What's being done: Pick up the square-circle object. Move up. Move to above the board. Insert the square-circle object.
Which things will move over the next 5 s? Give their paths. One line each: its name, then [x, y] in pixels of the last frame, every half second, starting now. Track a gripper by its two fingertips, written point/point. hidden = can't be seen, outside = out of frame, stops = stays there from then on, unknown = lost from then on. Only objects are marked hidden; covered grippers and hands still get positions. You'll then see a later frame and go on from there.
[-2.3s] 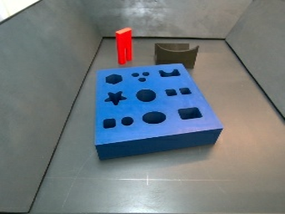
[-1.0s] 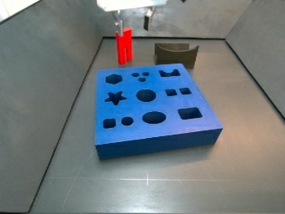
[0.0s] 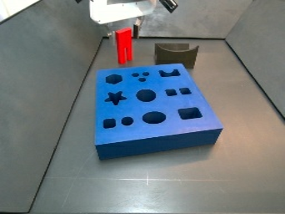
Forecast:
red two-pronged square-circle peg: [124, 46] [124, 46] [124, 46] [123, 47] [123, 33] [129, 17] [135, 4] hidden hidden hidden hidden
gripper: [136, 39]/[116, 45] [131, 41]/[122, 44] [130, 42]/[121, 44] [130, 42]/[121, 45] [130, 26]/[120, 29] [136, 10]/[127, 12] outside outside outside outside outside

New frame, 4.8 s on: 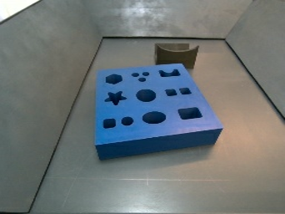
red two-pronged square-circle peg: hidden hidden hidden [149, 0] [151, 1] [148, 2] [145, 3] [144, 7] [142, 15] [140, 24] [138, 37]
gripper: outside outside outside outside outside outside outside outside [157, 5]/[132, 4] [154, 17]/[131, 17] [152, 28]/[129, 27]

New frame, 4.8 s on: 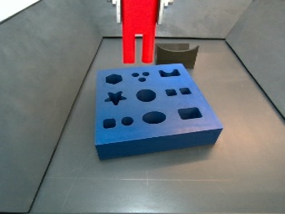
red two-pronged square-circle peg: [139, 30] [136, 49] [134, 67] [123, 82] [111, 94] [111, 96] [115, 97] [122, 96] [122, 97] [117, 97] [116, 97]
gripper: [153, 24]/[130, 23] [150, 37]/[128, 36] [147, 63]/[126, 64] [135, 79]/[113, 81] [125, 89]/[102, 92] [125, 93]/[102, 96] [131, 91]/[109, 93] [138, 91]/[116, 94] [136, 92]/[113, 95] [130, 93]/[108, 95] [130, 93]/[107, 96]

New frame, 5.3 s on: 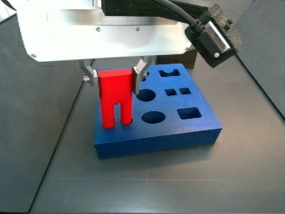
red two-pronged square-circle peg: [116, 97] [117, 97] [117, 97] [115, 97] [109, 97] [104, 97] [103, 97] [105, 97] [111, 95] [111, 97] [108, 99]
gripper: [130, 93]/[107, 95] [131, 92]/[109, 94] [131, 92]/[109, 94] [129, 94]/[107, 95] [124, 97]/[101, 99] [114, 96]/[90, 98] [119, 92]/[96, 94] [118, 93]/[95, 95] [126, 91]/[103, 94] [125, 93]/[102, 95] [122, 95]/[99, 97]

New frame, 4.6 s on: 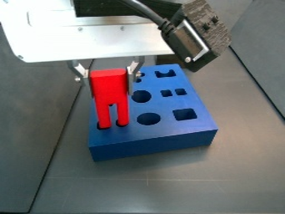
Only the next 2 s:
red two-pronged square-circle peg: [110, 97] [108, 99] [110, 103] [113, 107] [115, 109]
gripper: [124, 94]/[100, 96] [122, 95]/[99, 97] [120, 98]/[98, 100] [122, 100]/[101, 103] [129, 108]/[108, 111]

